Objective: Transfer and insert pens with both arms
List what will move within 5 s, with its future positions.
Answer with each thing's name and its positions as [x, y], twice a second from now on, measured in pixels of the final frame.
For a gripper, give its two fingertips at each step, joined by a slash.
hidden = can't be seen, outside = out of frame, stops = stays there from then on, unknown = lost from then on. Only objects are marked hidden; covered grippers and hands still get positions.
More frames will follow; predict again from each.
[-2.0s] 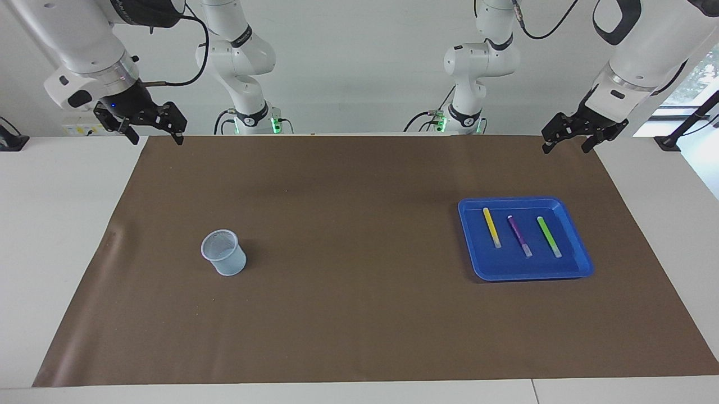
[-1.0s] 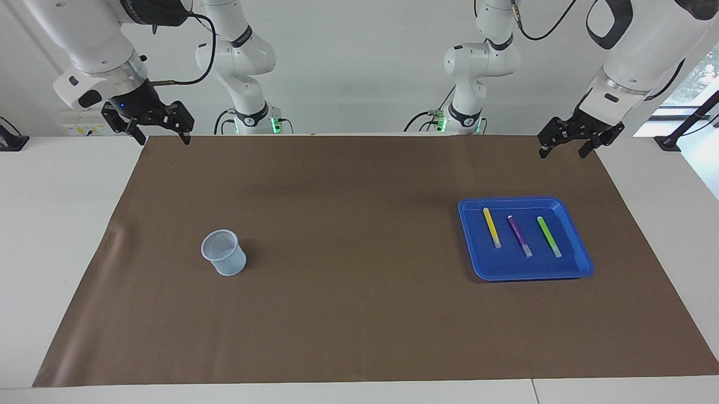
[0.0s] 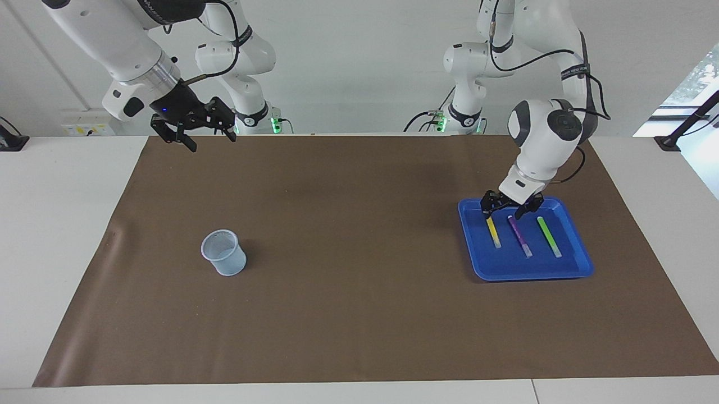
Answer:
yellow pen: [491, 228] [491, 228] [491, 228] [492, 228] [499, 220] [469, 211] [431, 198] [393, 185] [369, 177] stops
robot's left gripper: [487, 218]/[515, 218] [482, 233]/[508, 234] [487, 234]/[497, 234] [490, 234]/[495, 234] [500, 228]/[505, 227] [472, 218]/[475, 214] [438, 207]/[439, 203] [389, 190]/[389, 185] [376, 184]/[376, 179] stops
robot's right gripper: [197, 148]/[234, 139] [212, 149]/[246, 137] [231, 146]/[261, 132] [242, 145]/[267, 130] [260, 144]/[279, 128] [280, 151]/[295, 137] [309, 154]/[326, 140] [337, 166]/[354, 156] [346, 166]/[363, 157] [349, 166]/[363, 159] [350, 168]/[361, 162]

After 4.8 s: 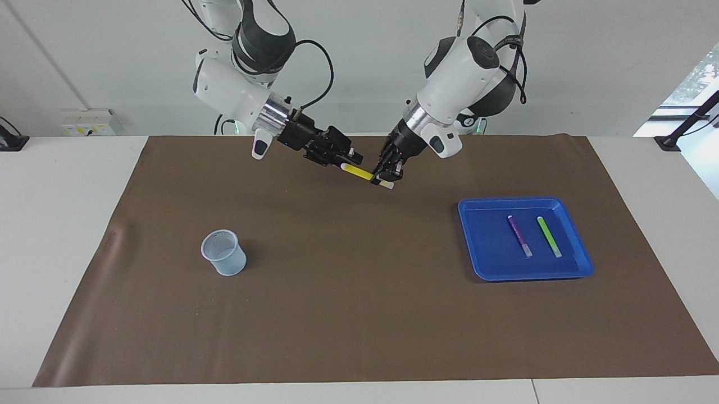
yellow pen: [367, 176] [367, 176] [368, 176] [369, 176] [370, 176] [365, 177] [321, 183] [238, 207] [211, 227] [218, 238] [227, 242]
robot's left gripper: [374, 183]/[374, 178] [374, 183]/[374, 178] [375, 183]/[375, 178] [377, 183]/[376, 178] [376, 183]/[376, 178] [376, 184]/[376, 177] [384, 193]/[394, 172] [428, 202]/[453, 194] [484, 212]/[513, 212] [503, 238]/[530, 236] [510, 244]/[529, 242]
robot's right gripper: [350, 168]/[361, 161] [350, 170]/[360, 164] [350, 173]/[359, 169] [353, 175]/[357, 172] [355, 174]/[359, 171] [355, 173]/[359, 171] [311, 182]/[317, 179] [225, 205]/[233, 203] [202, 229]/[210, 227] [212, 237]/[219, 235] [196, 235]/[230, 226]

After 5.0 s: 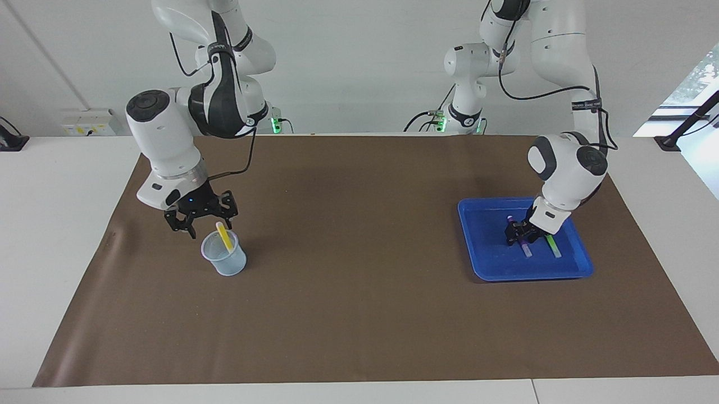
purple pen: [519, 236] [515, 227] [509, 217] [462, 207] [426, 193] [396, 190] [390, 189] [389, 189] [389, 190] [377, 192] [330, 198]
robot's left gripper: [509, 244]/[530, 241] [516, 244]/[521, 243] [512, 226]/[516, 224] [466, 214]/[468, 211] [431, 202]/[432, 198] [402, 198]/[403, 194] [395, 198]/[396, 194] [395, 198]/[396, 194] [395, 199]/[396, 195] [395, 201]/[397, 192] [420, 211]/[439, 198]
robot's right gripper: [197, 236]/[228, 228] [238, 215]/[269, 199] [293, 194]/[320, 180] [320, 189]/[345, 175] [341, 193]/[361, 179] [361, 183]/[381, 173] [365, 181]/[382, 171] [372, 180]/[381, 175] [375, 179]/[379, 177] [374, 179]/[378, 177] [312, 186]/[318, 184]

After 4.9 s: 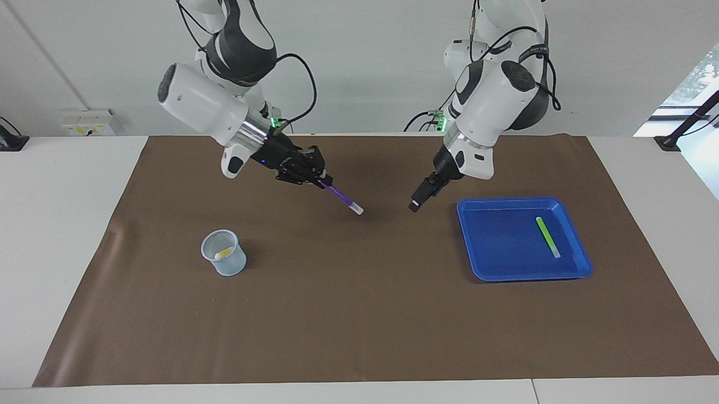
purple pen: [339, 195] [249, 218] [219, 228] [220, 231] [225, 239] [222, 244] stops
green pen: [548, 237] [548, 237] [548, 237] [548, 237] [546, 238] [543, 236] [508, 226] [452, 218] [411, 207] [384, 203] [379, 203]
robot's left gripper: [415, 210]/[433, 196] [467, 220]/[494, 216] [529, 229]/[557, 225] [538, 240]/[563, 235] [541, 240]/[552, 238] [541, 241]/[546, 240] [513, 226]/[517, 223] [447, 221]/[450, 218] [409, 209]/[410, 205] [379, 207]/[380, 203] [377, 207]/[378, 203]
robot's right gripper: [322, 186]/[327, 183] [230, 210]/[238, 207] [205, 220]/[213, 216] [211, 224]/[218, 221] [212, 224]/[221, 220] [207, 216]/[241, 200] [275, 196]/[303, 179] [309, 189]/[333, 175] [329, 199]/[350, 188] [351, 191]/[370, 179] [356, 191]/[369, 183]

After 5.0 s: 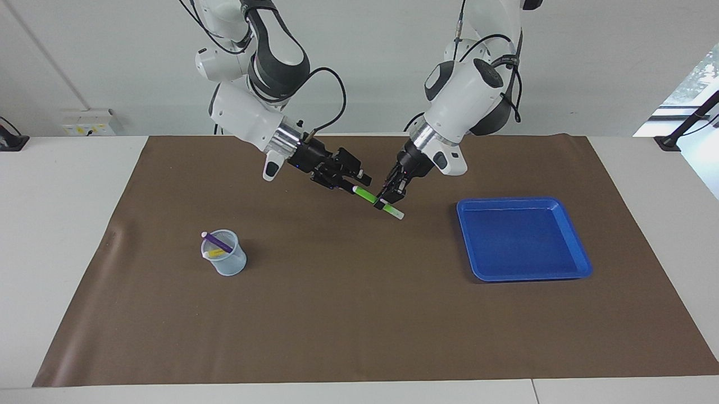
green pen: [379, 203] [377, 202] [377, 203] [375, 203] [330, 202] [247, 213] [218, 226] [220, 237] stops
robot's left gripper: [377, 207]/[378, 203] [375, 206]/[376, 202] [377, 207]/[378, 203] [377, 208]/[378, 202] [389, 215]/[400, 198] [440, 218]/[464, 206] [494, 203]/[523, 198] [525, 175]/[558, 171] [534, 152]/[569, 151] [534, 151]/[569, 149] [527, 150]/[563, 149]
robot's right gripper: [356, 191]/[369, 183] [357, 191]/[367, 185] [358, 192]/[363, 189] [359, 191]/[363, 189] [321, 194]/[326, 191] [225, 199]/[232, 196] [206, 216]/[213, 213] [201, 222]/[215, 216] [173, 200]/[212, 185] [149, 152]/[191, 141] [144, 152]/[187, 141]

